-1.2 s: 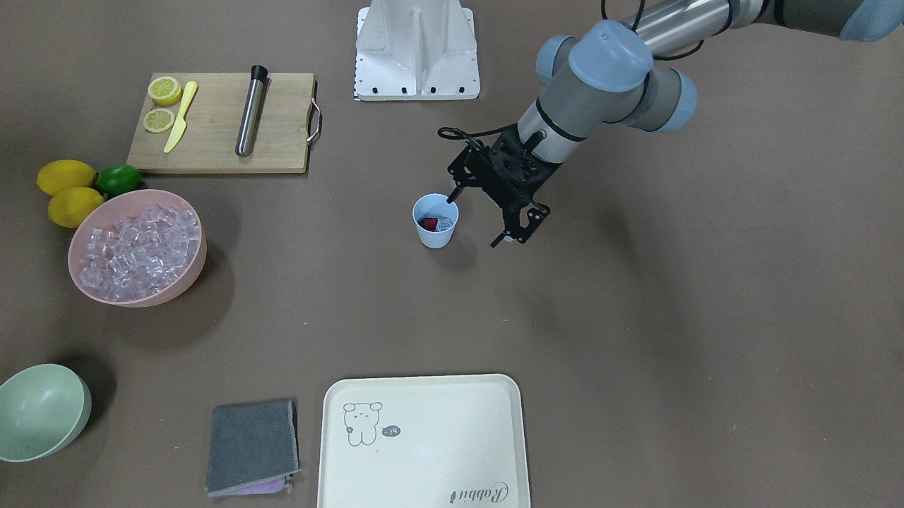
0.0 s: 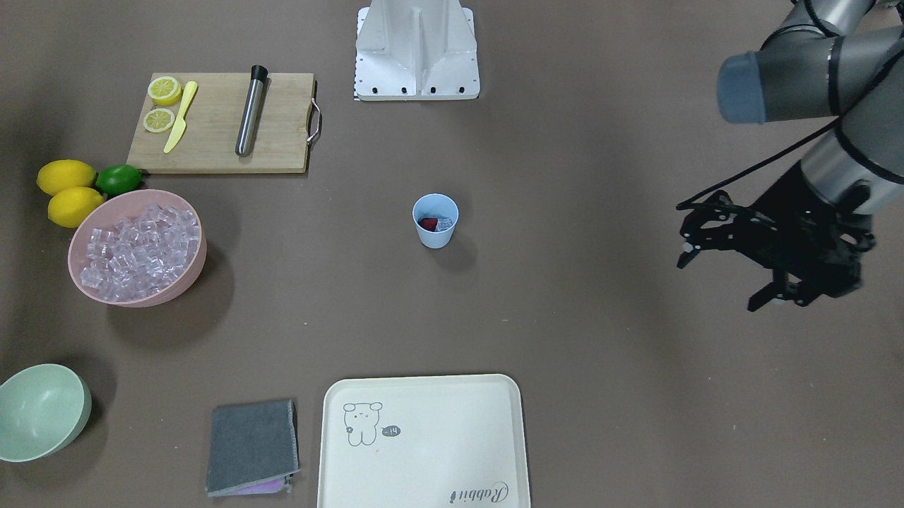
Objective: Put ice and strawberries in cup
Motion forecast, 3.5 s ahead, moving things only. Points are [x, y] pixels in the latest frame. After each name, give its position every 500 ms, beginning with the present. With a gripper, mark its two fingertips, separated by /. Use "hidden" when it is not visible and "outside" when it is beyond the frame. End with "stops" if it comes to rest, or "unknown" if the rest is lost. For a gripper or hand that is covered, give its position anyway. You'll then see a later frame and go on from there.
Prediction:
robot's left gripper: [739, 303]/[676, 264] [893, 299]/[817, 268] outside outside outside outside outside outside

